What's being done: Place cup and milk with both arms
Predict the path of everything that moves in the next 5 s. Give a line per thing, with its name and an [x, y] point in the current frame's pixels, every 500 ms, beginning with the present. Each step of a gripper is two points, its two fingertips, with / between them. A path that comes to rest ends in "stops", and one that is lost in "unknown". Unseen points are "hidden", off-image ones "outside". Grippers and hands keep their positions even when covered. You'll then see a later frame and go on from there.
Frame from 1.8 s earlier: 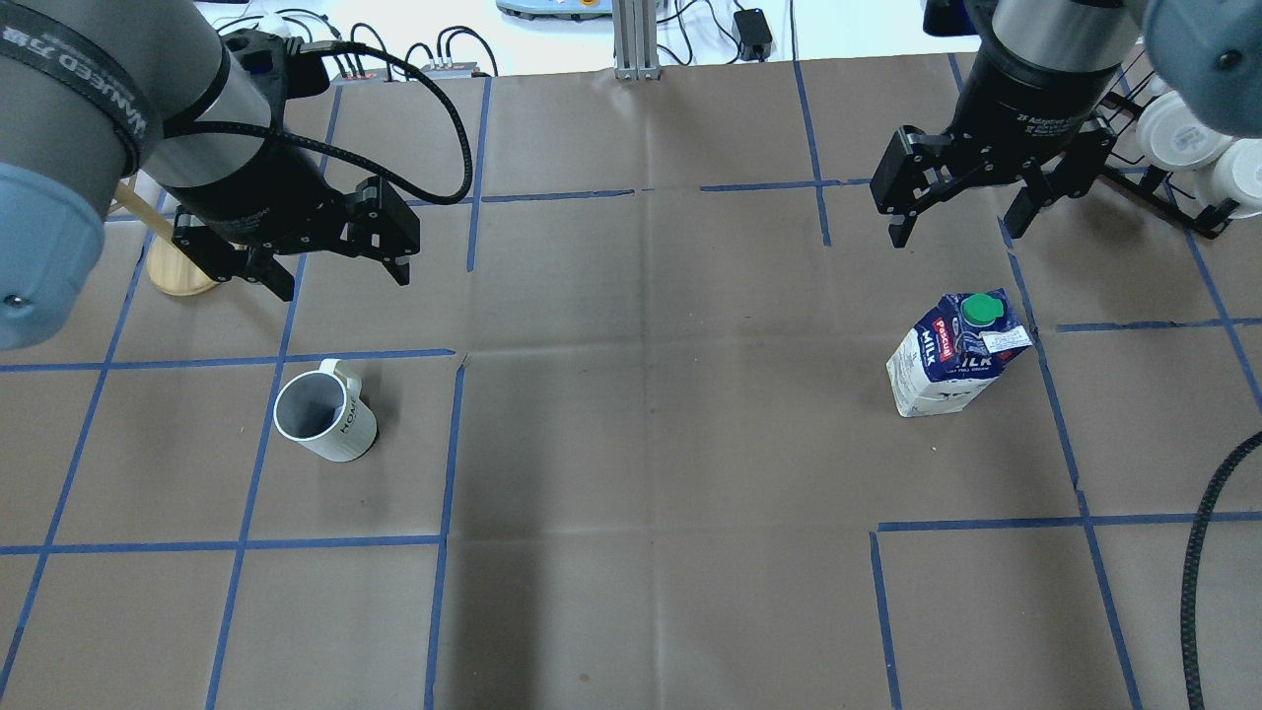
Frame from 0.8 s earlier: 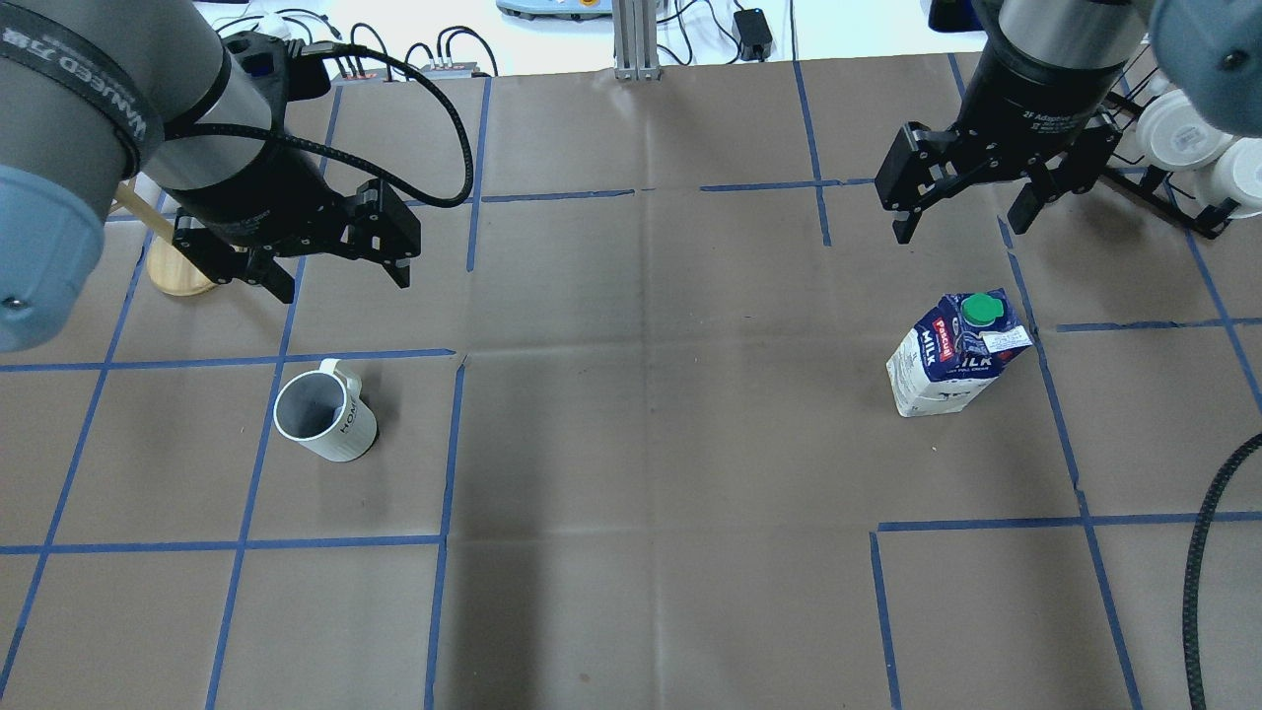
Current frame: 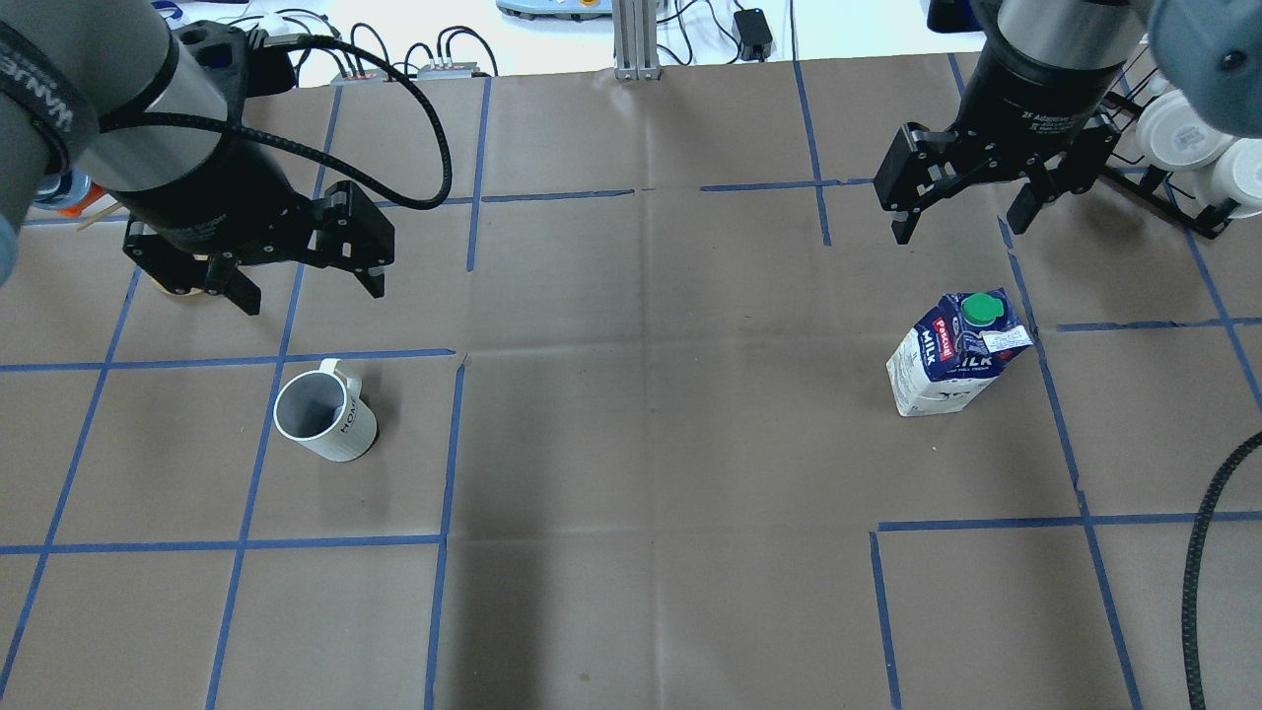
white mug: [325, 412] [325, 412] [325, 412] [325, 412] [325, 412] [332, 404] [342, 391] [378, 350] [488, 278] [575, 245] [597, 245]
robot's left gripper: [265, 304]/[377, 287] [200, 338]/[303, 312] [186, 356]/[267, 352] [225, 360]/[300, 355] [252, 397]/[324, 392] [262, 405]/[324, 400] [299, 406]/[302, 406] [343, 349]/[346, 348] [470, 263]/[473, 262] [557, 244]/[560, 244] [569, 245]/[572, 244]

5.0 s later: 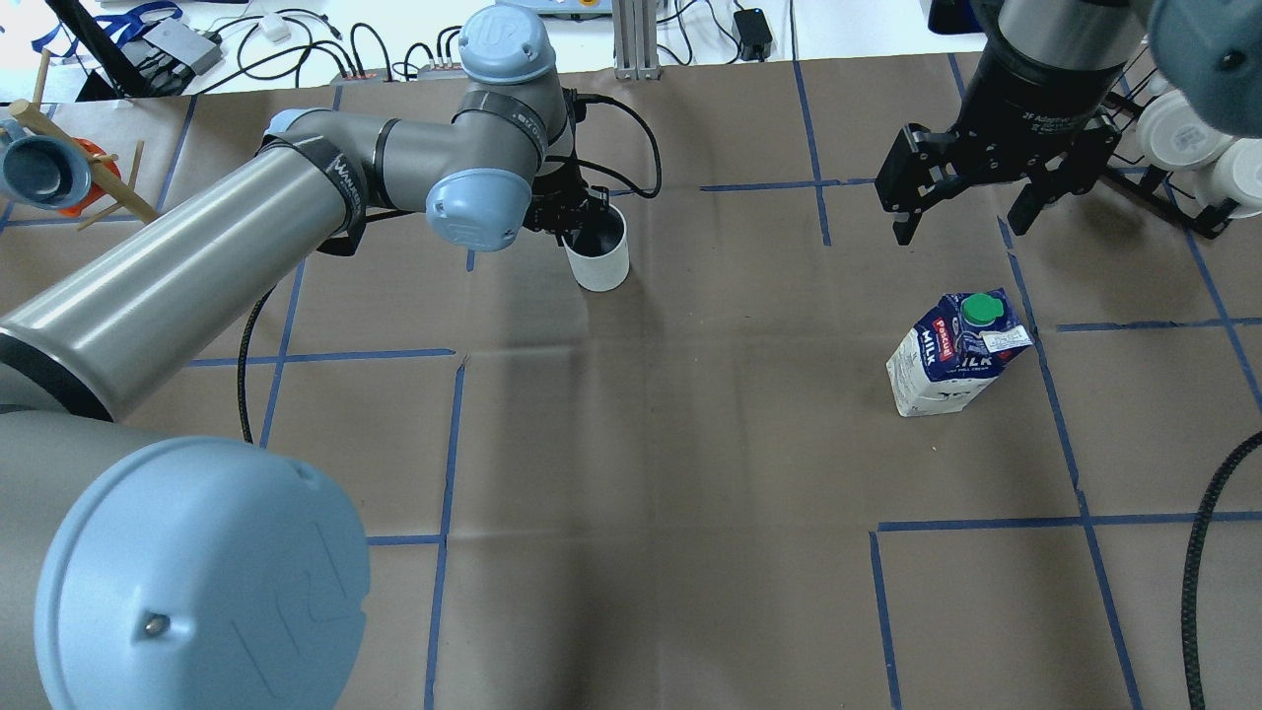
milk carton with green cap: [954, 355] [954, 355] [954, 355] [954, 355] [954, 355] [954, 355] [954, 355] [954, 355] [957, 346] [961, 335] [966, 319]
robot's left gripper: [569, 245]/[572, 244] [568, 243]/[574, 243] [534, 228]/[596, 226] [439, 236]/[528, 229] [249, 305]/[370, 292] [204, 353]/[334, 347] [196, 387]/[326, 379] [201, 399]/[327, 388] [210, 403]/[329, 388] stops
robot's right gripper: [904, 236]/[1010, 227] [904, 236]/[1010, 227] [905, 236]/[1011, 227] [932, 228]/[1036, 217] [1004, 212]/[1106, 203] [979, 228]/[1072, 217] [928, 287]/[1009, 274] [927, 317]/[1007, 304] [934, 338]/[1015, 325] [947, 339]/[1004, 332] [961, 297]/[1012, 290]

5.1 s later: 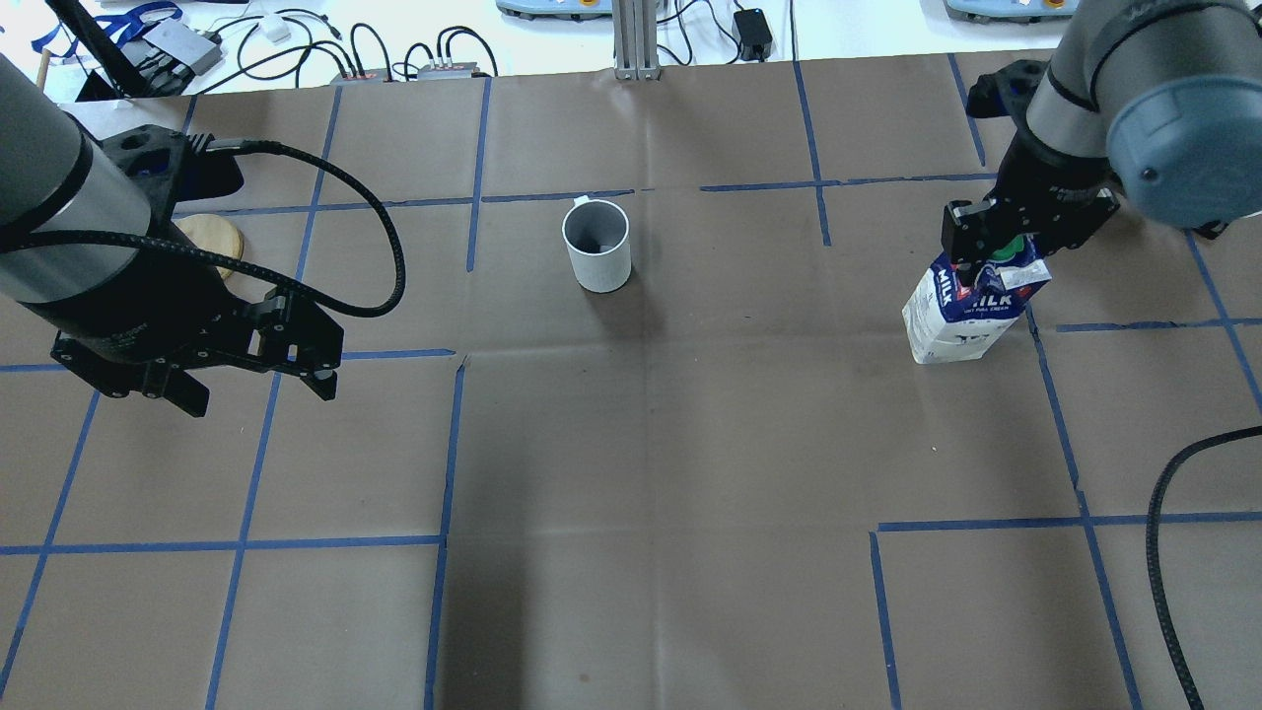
milk carton with green cap: [972, 302] [920, 225] [771, 196] [716, 205] [679, 215] [670, 223] stops
robot's left gripper: [210, 405]/[328, 390] [210, 407]/[328, 391] [210, 411]/[327, 395] [204, 418]/[322, 401] [203, 419]/[320, 401] [202, 419]/[320, 401] [201, 419]/[319, 402] [202, 433]/[320, 415] stops
robot's right gripper: [966, 277]/[1019, 271] [918, 192]/[972, 187] [750, 167]/[800, 166] [671, 180]/[718, 180] [652, 192]/[700, 193] [644, 179]/[720, 179] [715, 153]/[806, 148] [881, 215]/[991, 211] [916, 264]/[1030, 262] [908, 268]/[1022, 267] [892, 275]/[1005, 272]

